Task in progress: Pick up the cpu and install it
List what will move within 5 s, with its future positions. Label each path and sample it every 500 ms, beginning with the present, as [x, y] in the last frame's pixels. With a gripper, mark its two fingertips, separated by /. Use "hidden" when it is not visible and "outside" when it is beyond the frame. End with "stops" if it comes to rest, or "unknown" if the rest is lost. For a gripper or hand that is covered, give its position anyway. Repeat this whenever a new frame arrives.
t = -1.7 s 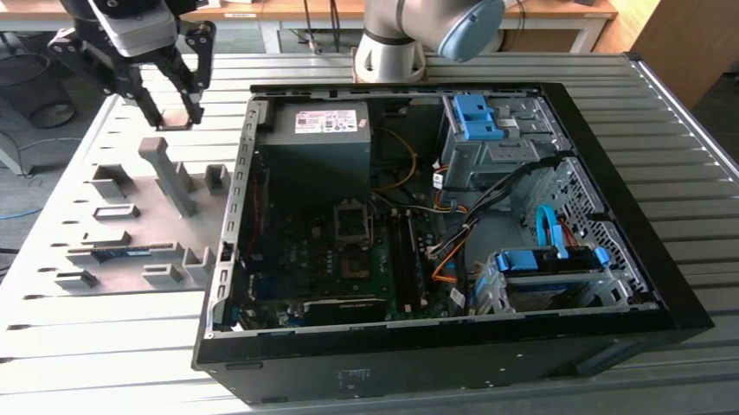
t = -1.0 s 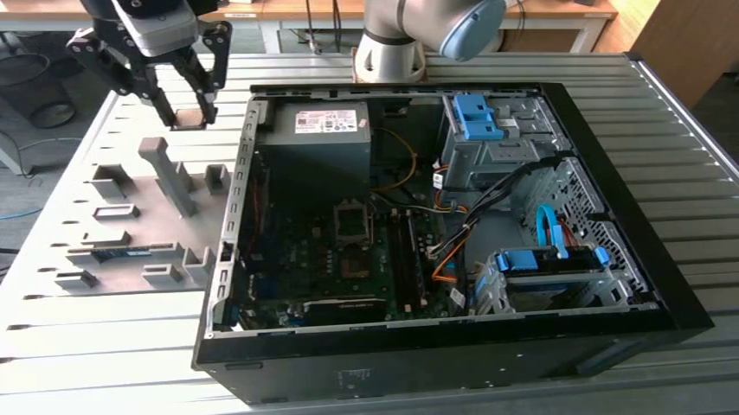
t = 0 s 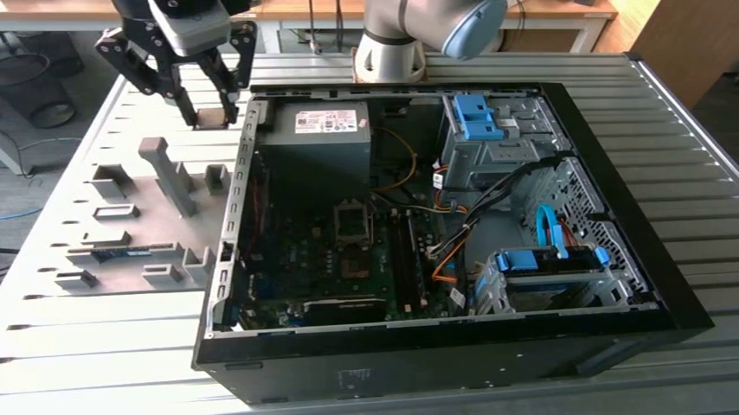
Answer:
square silver CPU chip: [210, 118] [223, 118] [234, 118] [244, 118] [253, 118] [264, 118] [274, 117] [283, 116] [291, 115] [302, 115] [314, 115]
gripper: [233, 121]/[198, 124] [245, 121]/[210, 124] [255, 121]/[220, 124] [265, 120]/[230, 123] [274, 120]/[239, 123] [283, 120]/[249, 123] [293, 119]/[258, 122] [302, 119]/[268, 122] [311, 119]/[277, 122] [321, 119]/[288, 122] [334, 118]/[300, 121]

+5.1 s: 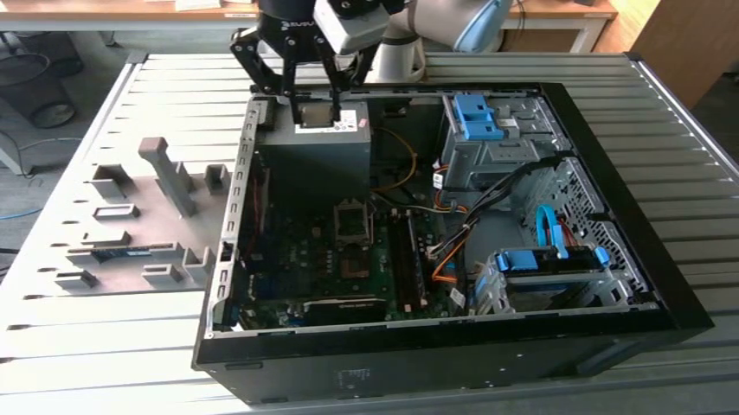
square silver CPU chip: [316, 115] [330, 114] [339, 114] [345, 114] [347, 122] [349, 132] [353, 142] [361, 148] [367, 153] [372, 157] [378, 160]
gripper: [336, 118]/[303, 121] [349, 118]/[316, 121] [358, 116]/[325, 119] [363, 116]/[330, 119] [365, 122]/[332, 125] [367, 136]/[333, 139] [371, 145]/[337, 148] [379, 150]/[346, 153] [387, 154]/[354, 157] [391, 157]/[358, 160] [395, 160]/[362, 163]

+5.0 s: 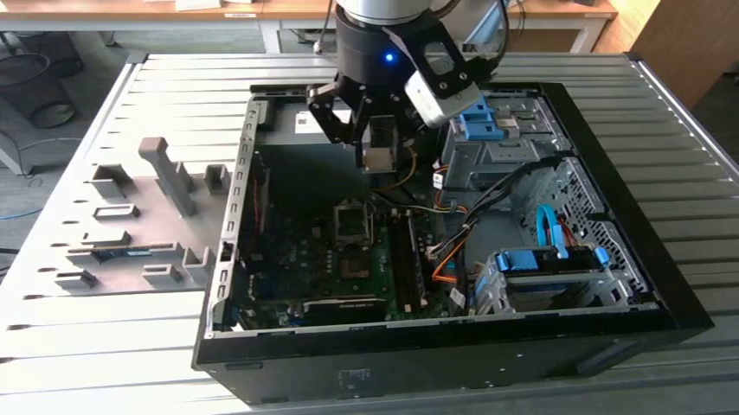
square silver CPU chip: [378, 160] [381, 163] [383, 166] [385, 169] [385, 173] [384, 181] [383, 188] [380, 194] [376, 199] stops
gripper: [395, 160]/[362, 163] [398, 163]/[365, 166] [400, 165]/[368, 169] [402, 168]/[370, 172] [404, 173]/[372, 176] [404, 179]/[373, 182] [403, 188]/[372, 191] [397, 194]/[366, 198] [393, 199]/[362, 202] stops

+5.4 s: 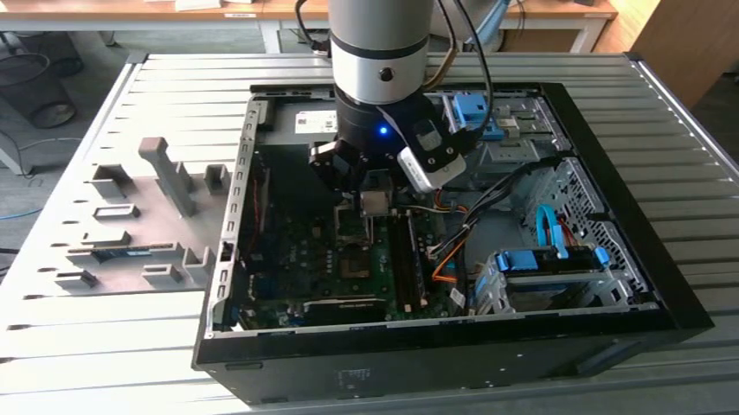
square silver CPU chip: [374, 203] [372, 204] [369, 204] [367, 205] [365, 208] [363, 211] [361, 215] [360, 223] [359, 231] [359, 239] [358, 246]
gripper: [391, 203]/[361, 206] [390, 203]/[360, 207] [386, 204]/[356, 207] [384, 205]/[354, 208] [382, 206]/[352, 209] [380, 210]/[350, 213] [379, 214]/[350, 217] [376, 219]/[347, 222] [375, 228]/[346, 232] [376, 241]/[346, 244] [376, 246]/[347, 249]

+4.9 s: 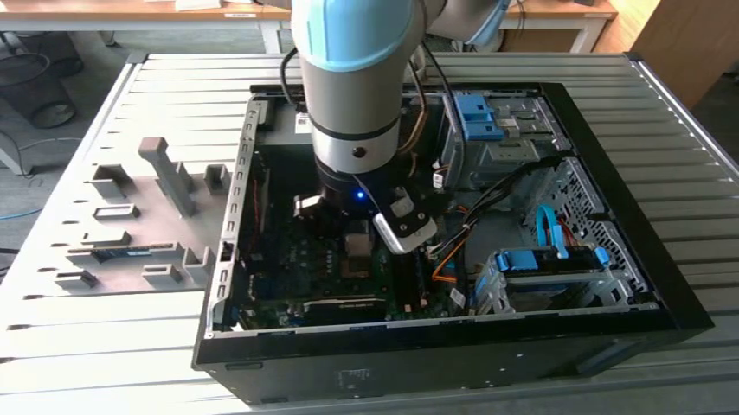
square silver CPU chip: [358, 246] [357, 249] [357, 252] [356, 256] [356, 259] stops
gripper: [376, 245]/[347, 248] [376, 249]/[347, 252] [375, 253]/[347, 256] [373, 258]/[345, 260] [373, 261]/[345, 262] stops

